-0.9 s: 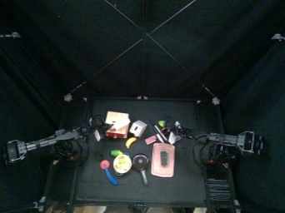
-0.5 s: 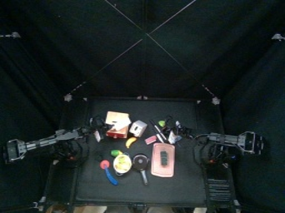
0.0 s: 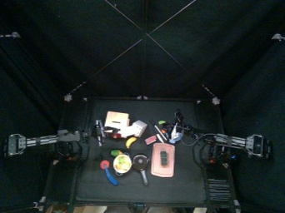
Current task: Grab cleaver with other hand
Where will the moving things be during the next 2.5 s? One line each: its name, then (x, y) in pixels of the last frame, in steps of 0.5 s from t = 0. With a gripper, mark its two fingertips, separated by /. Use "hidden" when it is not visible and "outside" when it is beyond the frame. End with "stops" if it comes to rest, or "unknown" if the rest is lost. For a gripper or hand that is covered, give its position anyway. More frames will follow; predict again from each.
white toy cleaver with red handle: (126, 132) (131, 133) (135, 134) (137, 134) (140, 134) (142, 134)
left gripper: (120, 129)/(120, 132) (126, 130)/(125, 132) (128, 130)/(128, 133) (131, 130)/(131, 132) (135, 129)/(134, 132) (137, 129)/(136, 132)
right gripper: (160, 135)/(163, 125) (157, 134)/(159, 127) (156, 136)/(158, 129) (154, 135)/(155, 130) (152, 134)/(152, 131) (150, 134)/(149, 132)

